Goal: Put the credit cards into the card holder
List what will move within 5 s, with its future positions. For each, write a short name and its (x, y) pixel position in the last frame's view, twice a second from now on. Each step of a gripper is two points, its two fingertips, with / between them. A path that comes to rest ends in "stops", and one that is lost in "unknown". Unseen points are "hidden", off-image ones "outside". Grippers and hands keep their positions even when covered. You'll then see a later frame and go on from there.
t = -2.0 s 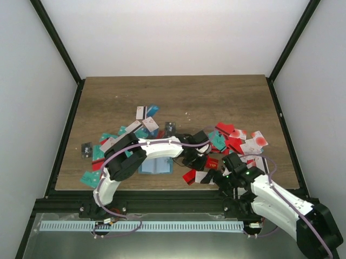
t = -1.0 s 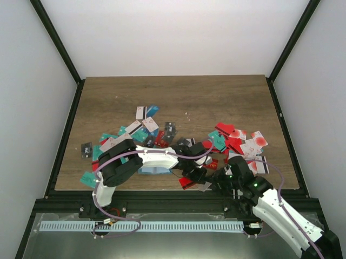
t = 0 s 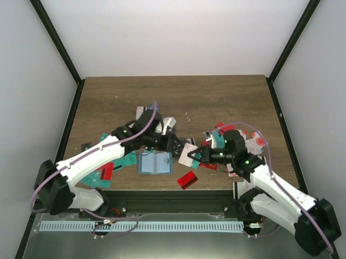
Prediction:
white patterned credit card: (188, 155) (180, 148) (177, 144) (174, 140) (171, 148) (165, 156) (162, 163) (160, 164) (158, 164) (155, 162) (153, 163)
robot's left gripper: (177, 146)/(183, 146) (171, 142)/(176, 142) (176, 138)/(177, 138) (173, 134)/(173, 134) (166, 138)/(170, 137) (146, 154)/(149, 153) (141, 163)/(142, 163) (140, 164)/(142, 164) (140, 165)/(142, 165) (140, 167)/(141, 166) (139, 168)/(141, 167)
robot's right gripper: (188, 155)/(188, 155) (180, 148)/(180, 148) (180, 147)/(179, 146) (177, 143)/(177, 143) (176, 142)/(176, 142) (167, 158)/(167, 158) (163, 164)/(163, 164) (161, 164)/(161, 164) (159, 164)/(159, 164) (157, 161)/(157, 161) (155, 164)/(155, 164)

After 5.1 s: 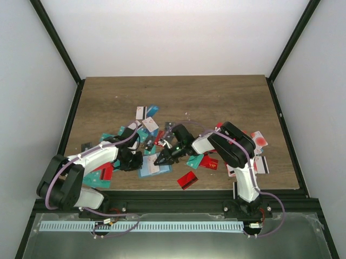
white patterned credit card: (153, 163) (149, 165) (147, 166) (148, 166) (148, 167) (146, 168) stops
robot's left gripper: (139, 168)/(141, 168) (139, 169)/(140, 168) (137, 170)/(140, 169) (136, 168)/(139, 167) (134, 169)/(136, 169) (133, 172)/(135, 172) (135, 171)/(136, 171) (135, 170)/(137, 170) (134, 164)/(137, 163) (157, 161)/(159, 161) (179, 172)/(181, 172)
robot's right gripper: (155, 165)/(155, 165) (151, 165)/(151, 165) (147, 167)/(148, 167) (147, 167)/(152, 168) (146, 166)/(154, 166) (145, 166)/(154, 166) (141, 169)/(149, 168) (141, 169)/(150, 167) (145, 161)/(157, 158) (177, 161)/(192, 162) (192, 180)/(203, 186)

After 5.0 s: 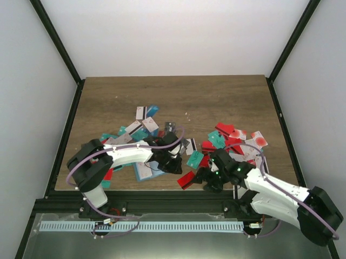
red credit card with black stripe: (188, 180) (192, 182) (196, 183) (196, 180) (189, 161) (178, 149) (172, 148) (165, 145) (159, 144) (151, 152) (143, 162)
robot's left gripper: (179, 172)/(181, 173) (184, 179)/(186, 179) (189, 181)/(192, 182) (191, 183)/(193, 183) (183, 161)/(185, 161) (170, 143)/(173, 143) (169, 143)/(171, 143) (168, 143)/(168, 143) (159, 147)/(160, 147) (149, 150)/(149, 150) (141, 163)/(142, 163)
robot's right gripper: (192, 181)/(203, 187) (192, 183)/(199, 192) (191, 184)/(195, 190) (194, 186)/(194, 186) (186, 164)/(186, 164) (172, 153)/(172, 153) (170, 153)/(170, 153) (167, 152)/(167, 151) (165, 141)/(173, 142) (165, 139)/(175, 137) (163, 158)/(173, 154)

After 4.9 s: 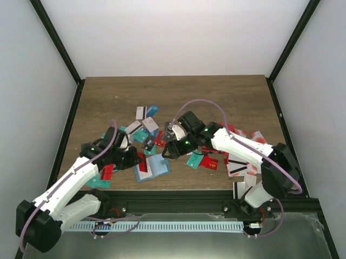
red credit card with black stripe: (142, 162) (149, 159) (152, 160) (154, 161) (152, 155) (149, 164) (149, 167) stops
robot's left gripper: (141, 161)/(142, 161) (149, 158)/(149, 158) (152, 158)/(152, 158) (154, 159)/(154, 159) (151, 154)/(152, 154) (146, 165)/(147, 165) (149, 165)/(149, 165) (151, 165)/(151, 165) stops
robot's right gripper: (163, 155)/(173, 152) (160, 166)/(170, 165) (156, 167)/(165, 167) (157, 161)/(166, 161) (163, 154)/(173, 154) (163, 156)/(171, 155) (166, 163)/(172, 162) (167, 165)/(172, 164) stops

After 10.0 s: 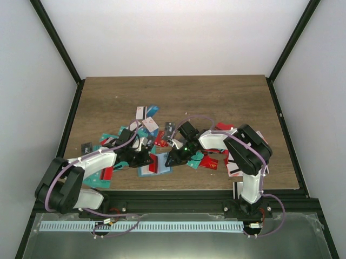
red credit card with black stripe: (153, 163) (151, 164) (152, 163) (154, 162) (155, 161) (156, 162) (158, 163) (159, 163) stops
robot's left gripper: (153, 162)/(153, 162) (150, 162)/(150, 162) (152, 161)/(152, 161) (154, 160)/(154, 160) (155, 160)/(155, 160) (156, 160)/(156, 159) (156, 162)/(157, 162) (158, 161)/(158, 161) (161, 160)/(161, 160) (161, 161)/(162, 160) (157, 165)/(161, 162)

